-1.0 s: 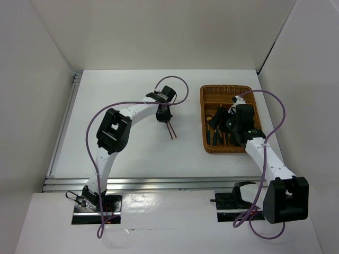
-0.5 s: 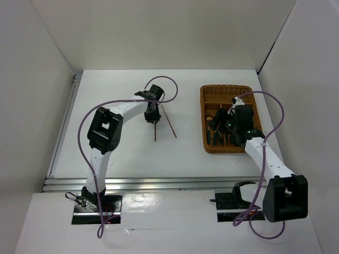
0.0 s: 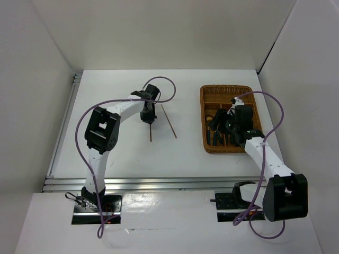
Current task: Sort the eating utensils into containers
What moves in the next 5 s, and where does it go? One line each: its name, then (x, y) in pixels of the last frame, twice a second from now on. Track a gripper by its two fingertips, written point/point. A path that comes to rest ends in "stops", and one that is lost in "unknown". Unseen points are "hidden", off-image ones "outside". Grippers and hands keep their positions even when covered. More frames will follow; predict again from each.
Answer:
copper chopstick: (150, 122) (147, 126) (149, 113) (152, 115) (155, 113) (182, 97) (213, 88) (226, 92) (226, 95) stops
robot's left gripper: (150, 124)/(150, 124) (147, 128)/(147, 128) (149, 113)/(149, 113) (152, 114)/(152, 114) (151, 114)/(155, 113) (125, 101)/(138, 96) (129, 107)/(142, 102) (132, 110)/(145, 106) (139, 114)/(152, 110) (158, 111)/(170, 108) (161, 120)/(170, 117)
robot's right gripper: (208, 124)/(218, 127) (185, 128)/(194, 126) (160, 131)/(170, 127) (148, 130)/(157, 125) (153, 126)/(154, 126) (173, 112)/(174, 112) (211, 92)/(212, 92) (216, 95)/(216, 95) (214, 89)/(218, 100) (215, 85)/(225, 94) (215, 104)/(226, 111)

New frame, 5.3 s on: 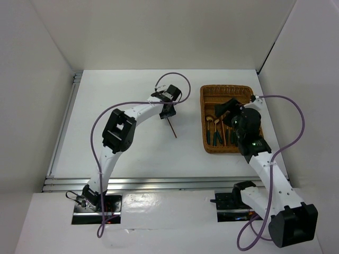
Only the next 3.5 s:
copper chopstick: (169, 121) (169, 120) (165, 121) (165, 120) (168, 119) (176, 114) (211, 95) (225, 93)
robot's left gripper: (165, 117)/(170, 116) (166, 117)/(167, 117) (163, 119)/(163, 119) (165, 113)/(165, 113) (168, 115)/(168, 115) (161, 112)/(170, 109) (120, 97)/(134, 90) (112, 107)/(126, 99)
robot's right gripper: (216, 105)/(227, 112) (207, 110)/(218, 115) (182, 128)/(192, 127) (170, 130)/(181, 128) (162, 127)/(170, 126) (168, 119)/(168, 119) (213, 93)/(213, 93) (223, 92)/(224, 93)

